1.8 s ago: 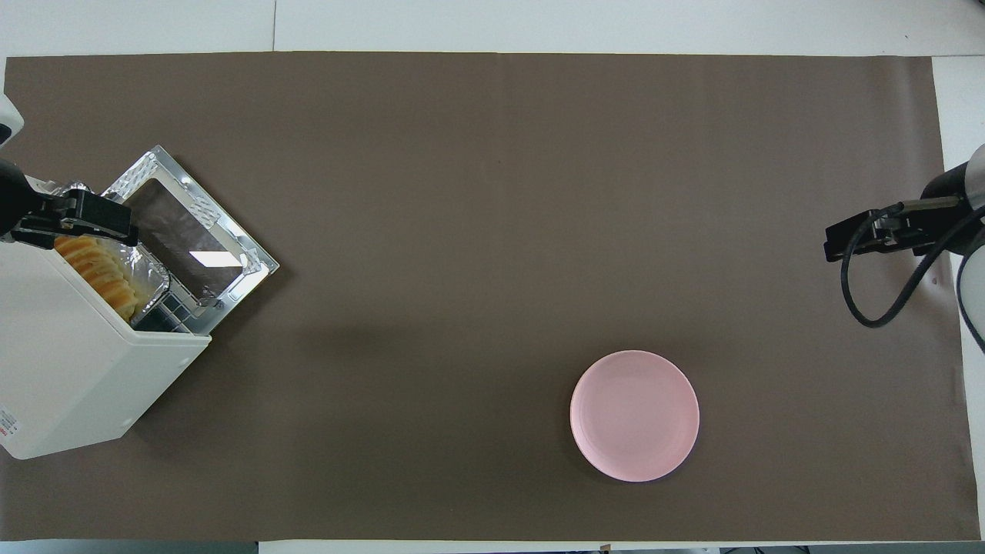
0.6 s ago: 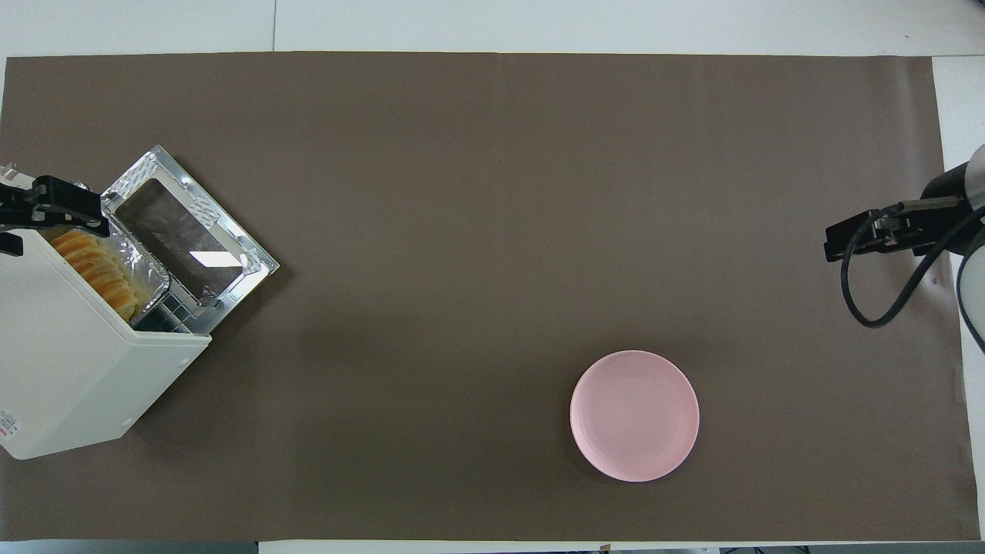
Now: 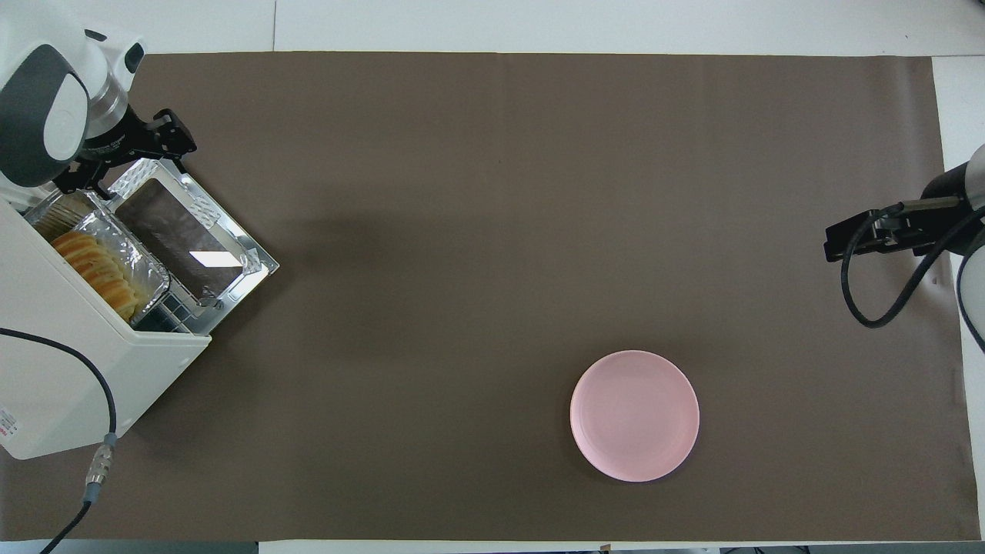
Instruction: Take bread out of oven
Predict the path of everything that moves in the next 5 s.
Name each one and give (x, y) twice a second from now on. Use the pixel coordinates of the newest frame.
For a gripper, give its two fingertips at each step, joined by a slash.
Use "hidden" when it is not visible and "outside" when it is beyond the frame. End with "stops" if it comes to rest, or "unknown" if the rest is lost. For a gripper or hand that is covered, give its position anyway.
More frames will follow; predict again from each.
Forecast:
foil tray: (97, 257) (97, 257) (97, 257) (108, 257) (147, 244) (317, 238) (431, 269) (461, 283) stops
golden ridged bread: (92, 274) (92, 274) (93, 274) (105, 272) (146, 254) (315, 245) (424, 273) (453, 286) stops
robot's left gripper: (173, 165)/(103, 189) (148, 185)/(88, 220) (160, 203)/(107, 240) (159, 226)/(134, 243) (165, 204)/(164, 204) (385, 213)/(384, 213) (494, 268)/(494, 268) (514, 276)/(484, 277) (327, 175)/(254, 199) (118, 214)/(36, 238) (52, 271)/outside

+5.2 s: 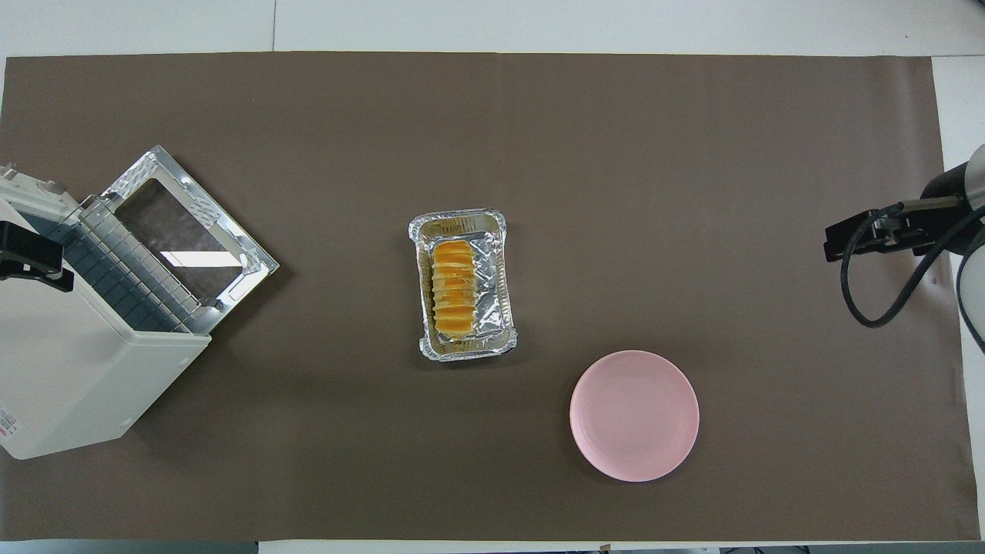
robot's left gripper: (61, 280)/outside (95, 278)/(10, 290) stops

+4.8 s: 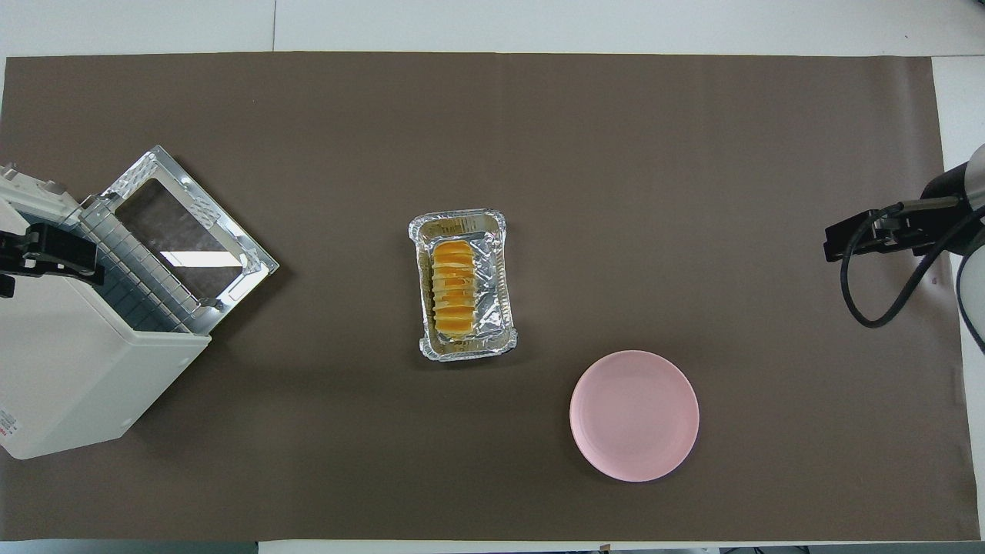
foil tray: (462, 285) (462, 285) (462, 285) (462, 285) (462, 285) (464, 283) (536, 242) (615, 240) (643, 241) stops
golden ridged bread: (454, 288) (454, 288) (454, 288) (454, 288) (454, 288) (456, 286) (528, 249) (598, 248) (624, 249) stops
robot's right gripper: (914, 246)/(832, 252) (868, 243)/(787, 253) (657, 240)/(589, 245) (562, 253)/(504, 256) (544, 277)/(492, 275) (518, 296)/(493, 294) (587, 237)/(586, 237) (677, 231)/(676, 231) (690, 232)/(671, 231) (643, 221)/(591, 217) (646, 230)/(596, 224)

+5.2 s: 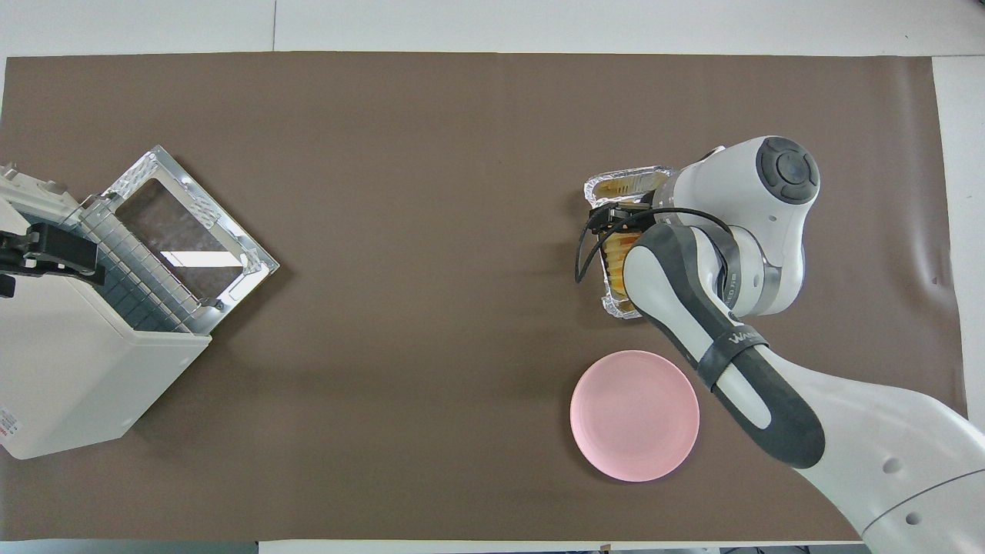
golden ridged bread: (623, 249) (617, 249) (622, 240) (654, 324) (657, 396) (639, 414) (629, 419) stops
robot's right gripper: (645, 235)/(597, 229) (628, 238)/(610, 236) (627, 226)/(624, 226) (656, 303)/(652, 303) (656, 381)/(652, 381) (640, 406)/(636, 406) (651, 404)/(625, 405) (721, 332)/(659, 335) (849, 270)/(771, 278) (867, 259)/(788, 268) (883, 265)/(803, 273)

